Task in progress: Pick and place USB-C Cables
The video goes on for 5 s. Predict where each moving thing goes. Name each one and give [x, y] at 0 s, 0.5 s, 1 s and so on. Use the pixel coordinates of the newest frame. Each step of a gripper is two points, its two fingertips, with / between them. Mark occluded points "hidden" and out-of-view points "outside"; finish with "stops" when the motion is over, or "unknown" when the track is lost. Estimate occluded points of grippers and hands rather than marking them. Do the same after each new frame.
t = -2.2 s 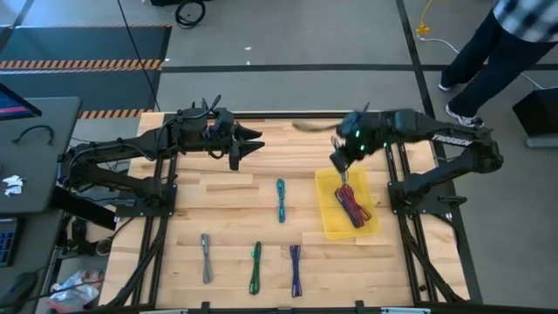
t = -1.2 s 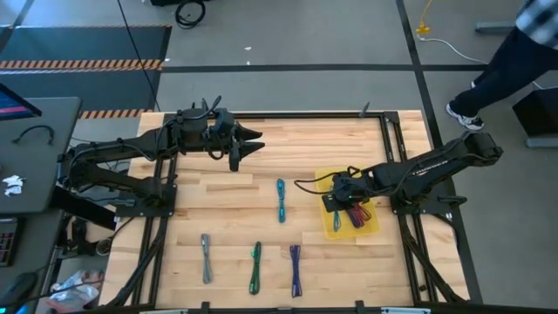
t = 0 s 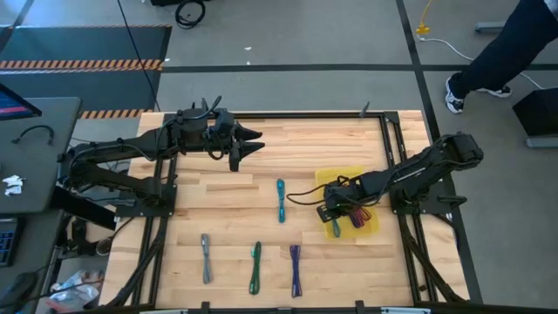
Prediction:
turquoise bundled cable: [281, 201] [281, 201] [281, 201] [281, 201] [281, 201] [283, 201] [288, 201] [290, 201] [291, 202] [297, 205] [302, 207]
robot's left gripper: [262, 135]/[264, 144] [261, 135]/[264, 144] [244, 142]/[252, 146] [262, 174]/[269, 178] [271, 189]/[279, 191] [281, 195]/[288, 196] [284, 195]/[290, 196] [283, 198]/[289, 199] [285, 199]/[294, 202] [292, 205]/[300, 207] [296, 198]/[301, 200]
robot's right gripper: [328, 215]/[328, 215] [323, 213]/[330, 210] [317, 186]/[323, 184] [323, 162]/[323, 159] [327, 166]/[327, 162] [330, 169]/[329, 164] stops

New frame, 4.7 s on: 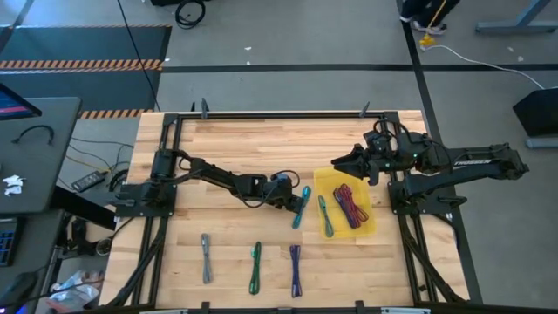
gray bundled cable: [206, 258] [206, 258] [206, 258] [206, 258] [206, 258] [206, 258] [206, 258] [206, 258] [206, 258] [220, 231] [237, 197]
robot's left gripper: [292, 204]/[299, 207] [296, 184]/[300, 185] [277, 172]/[282, 174] [278, 182]/[282, 185] [236, 206]/[239, 208] [205, 232]/[211, 233] [196, 248]/[208, 248] [197, 256]/[209, 256] [201, 260]/[213, 260] [209, 266]/[215, 266] [234, 224]/[234, 224]
robot's right gripper: [334, 167]/[332, 162] [334, 169]/[332, 165] [326, 175]/[324, 171] [327, 170]/[326, 168] [328, 167]/[327, 166] [329, 160]/[328, 159] [330, 158]/[329, 157] [332, 154]/[331, 153] stops

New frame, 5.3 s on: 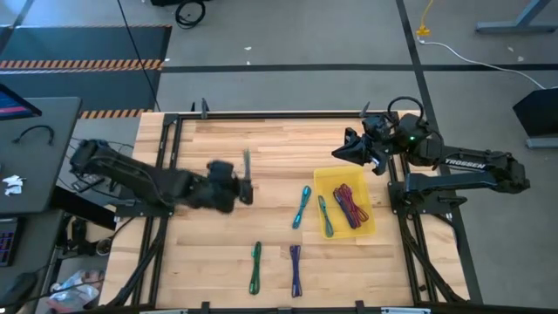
gray bundled cable: [248, 176] [259, 166] [271, 156] [274, 153] [277, 151] [300, 153] [327, 184] [337, 209] stops
robot's left gripper: [250, 181]/[250, 181] [271, 158]/[271, 159] [275, 162]/[275, 163] [276, 161]/[276, 162] [277, 158]/[277, 160] [276, 151]/[276, 159] [268, 127]/[271, 133] [266, 122]/[268, 129] stops
robot's right gripper: [334, 154]/[332, 152] [313, 149]/[311, 147] [285, 147]/[281, 141] [268, 152]/[262, 147] [269, 148]/[268, 148] [281, 136]/[281, 135] [317, 182]/[317, 182] [328, 204]/[329, 203] [333, 207]/[334, 206] [332, 203]/[333, 203] [323, 202]/[329, 200]

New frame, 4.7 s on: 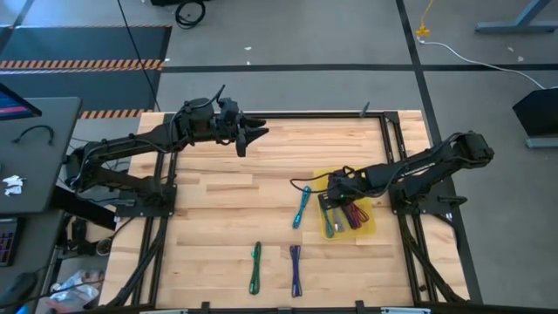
green-teal bundled cable: [326, 217] [323, 217] [323, 217] [323, 217] [323, 217] [328, 223] [315, 206] [297, 190] [278, 201] [259, 213] [279, 217]
gray bundled cable: [336, 212] [335, 210] [335, 210] [335, 210] [335, 210] [336, 213] [322, 198] [304, 185] [285, 195] [267, 205] [286, 210]
yellow plastic tray: [344, 202] [344, 202] [344, 202] [344, 202] [344, 203] [344, 207] [331, 190] [312, 174] [288, 184] [263, 194] [281, 202]
red bundled cable: [352, 204] [352, 204] [352, 204] [352, 204] [352, 205] [352, 206] [340, 192] [323, 180] [301, 190] [280, 201] [298, 204]
dark navy bundled cable: [345, 209] [345, 209] [345, 209] [345, 209] [345, 209] [345, 211] [331, 198] [313, 185] [293, 195] [273, 205] [291, 208]
robot's left gripper: [265, 123]/[268, 130] [265, 123]/[268, 130] [265, 123]/[268, 130] [265, 123]/[268, 130] [265, 123]/[268, 130] [263, 118]/[266, 125] [250, 113]/[254, 119] [237, 109]/[241, 114] [220, 91]/[226, 97] [205, 86]/[211, 91] [205, 90]/[212, 94]
robot's right gripper: [326, 202]/[329, 201] [321, 199]/[327, 198] [345, 191]/[352, 190] [363, 188]/[369, 186] [361, 190]/[368, 188] [362, 191]/[363, 191] [353, 186]/[354, 186] [329, 148]/[329, 148] [287, 150]/[287, 150] [276, 177]/[276, 177] [291, 184]/[291, 184]

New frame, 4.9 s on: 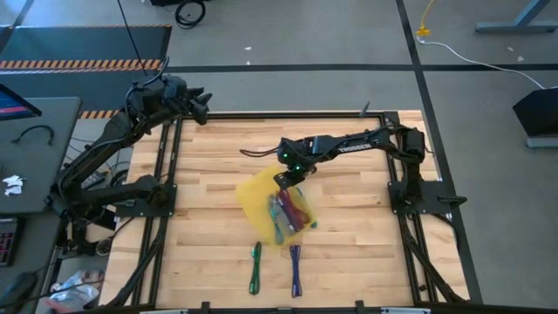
green-teal bundled cable: [275, 222] [294, 207] [296, 215] [281, 206] [286, 208] [290, 211] [293, 213] [295, 216] [297, 218] [300, 220] [301, 221]
turquoise bundled cable: [305, 208] [324, 194] stops
gray bundled cable: [282, 215] [300, 198] [300, 204] [287, 196] [290, 197] [292, 197] [293, 200] [292, 203] [293, 206] stops
yellow plastic tray: [276, 206] [293, 191] [294, 198] [282, 189] [283, 190] [284, 192] [285, 196] [285, 202] [286, 206] stops
red bundled cable: [294, 208] [312, 192] [311, 195] [298, 189] [300, 188] [302, 187] [300, 188] [296, 190] stops
dark navy bundled cable: [287, 213] [305, 196] [305, 201] [292, 194] [294, 194] [297, 193] [296, 195] [294, 198] [293, 201] stops
robot's right gripper: [285, 186]/[285, 186] [299, 168]/[299, 168] [298, 176]/[298, 176] [289, 168]/[290, 168] [286, 165]/[286, 165] [289, 165]/[289, 165] [275, 177]/[275, 177] [274, 180]/[274, 180] [274, 186]/[274, 185] [275, 188]/[275, 188] [274, 190]/[273, 186]

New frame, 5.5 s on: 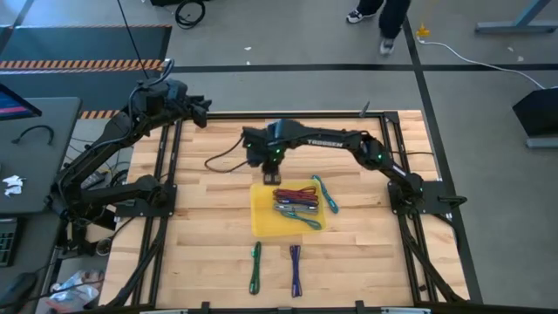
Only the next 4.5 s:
turquoise bundled cable: [325, 194] [325, 194] [325, 194] [325, 194] [325, 194] [325, 194] [325, 194] [325, 194] [323, 194] [341, 160]
robot's right gripper: [266, 171]/[266, 165] [301, 134]/[303, 128] [344, 126]/[349, 122] [375, 169]/[380, 165] [352, 196]/[356, 193] [334, 205]/[338, 201] [331, 213]/[338, 205] [328, 212]/[333, 207] [334, 206]/[334, 206] [351, 178]/[352, 177]

